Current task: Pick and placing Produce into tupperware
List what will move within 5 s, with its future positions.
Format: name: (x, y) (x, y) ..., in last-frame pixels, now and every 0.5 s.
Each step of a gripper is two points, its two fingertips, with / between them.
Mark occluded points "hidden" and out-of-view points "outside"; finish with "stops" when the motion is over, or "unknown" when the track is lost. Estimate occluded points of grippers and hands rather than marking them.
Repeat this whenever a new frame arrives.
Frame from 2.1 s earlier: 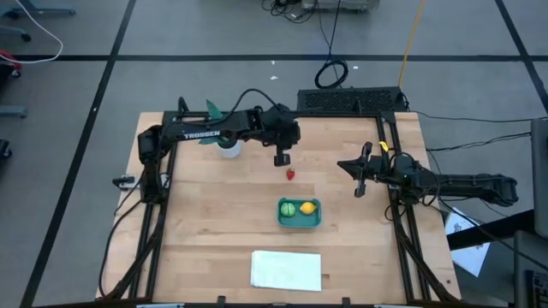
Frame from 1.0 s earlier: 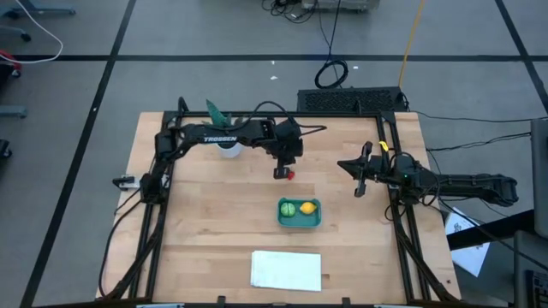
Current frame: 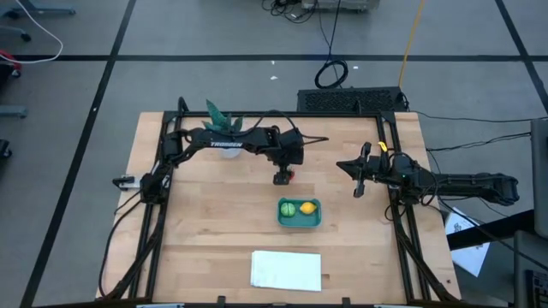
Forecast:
robot's left gripper: (294, 160)/(292, 176) (294, 162)/(292, 179) (293, 165)/(291, 182) (294, 164)/(293, 181) (293, 164)/(292, 180) (297, 175)/(287, 190) (299, 165)/(284, 175) (296, 171)/(279, 173) (300, 172)/(284, 174) stops

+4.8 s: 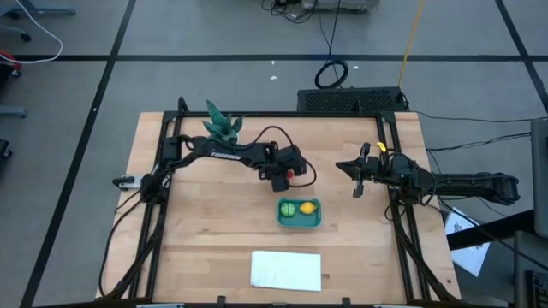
red strawberry: (289, 175) (289, 175) (289, 175) (290, 174) (292, 173) (294, 171) (297, 169) (300, 164) (307, 161) (307, 172) (305, 188)
robot's left gripper: (300, 172)/(284, 174) (298, 174)/(285, 175) (299, 173)/(287, 174) (295, 172)/(289, 173) (295, 168)/(289, 169) (301, 167)/(296, 170) (301, 166)/(296, 171) (303, 161)/(301, 168) (310, 158)/(309, 165) (310, 168)/(308, 175) (309, 187)/(307, 194)

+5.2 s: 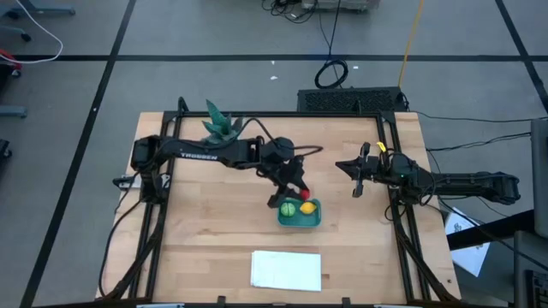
red strawberry: (304, 194) (298, 197) (293, 197) (293, 193) (297, 194) (299, 204) (301, 212) (303, 219) (304, 220) (305, 217) (306, 215)
robot's left gripper: (308, 193)/(305, 200) (303, 189)/(300, 197) (297, 194)/(293, 201) (296, 190)/(294, 196) (297, 192)/(294, 198) (301, 199)/(298, 205) (304, 211)/(300, 217) (308, 217)/(304, 223) (307, 218)/(303, 224) (308, 212)/(305, 218) (309, 212)/(306, 218)

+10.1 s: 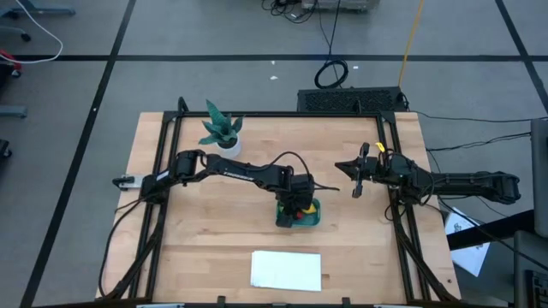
robot's left gripper: (299, 212)/(297, 218) (299, 211)/(295, 220) (299, 206)/(296, 215) (300, 200)/(297, 209) (298, 205)/(298, 206) (286, 185)/(286, 185) (279, 157)/(279, 157) (258, 140)/(258, 140) (214, 124)/(214, 124) (206, 143)/(206, 143) (205, 155)/(205, 155)

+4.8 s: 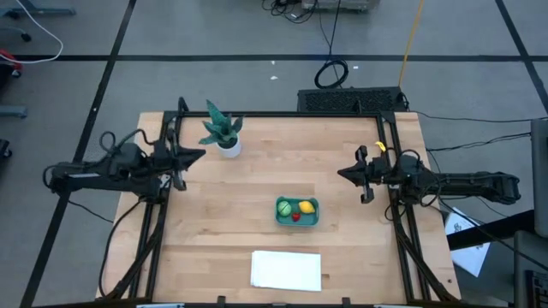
robot's left gripper: (206, 151)/(206, 151) (203, 152)/(203, 152) (206, 159)/(206, 159) (205, 160)/(205, 160) (207, 163)/(207, 163) (208, 166)/(208, 166) (211, 166)/(211, 166) (214, 173)/(214, 173) stops
robot's right gripper: (337, 172)/(337, 172) (339, 166)/(339, 166) (338, 168)/(338, 168) (346, 168)/(346, 168) (351, 168)/(351, 168) (348, 168)/(348, 168) (344, 173)/(344, 173) (344, 182)/(344, 182) stops

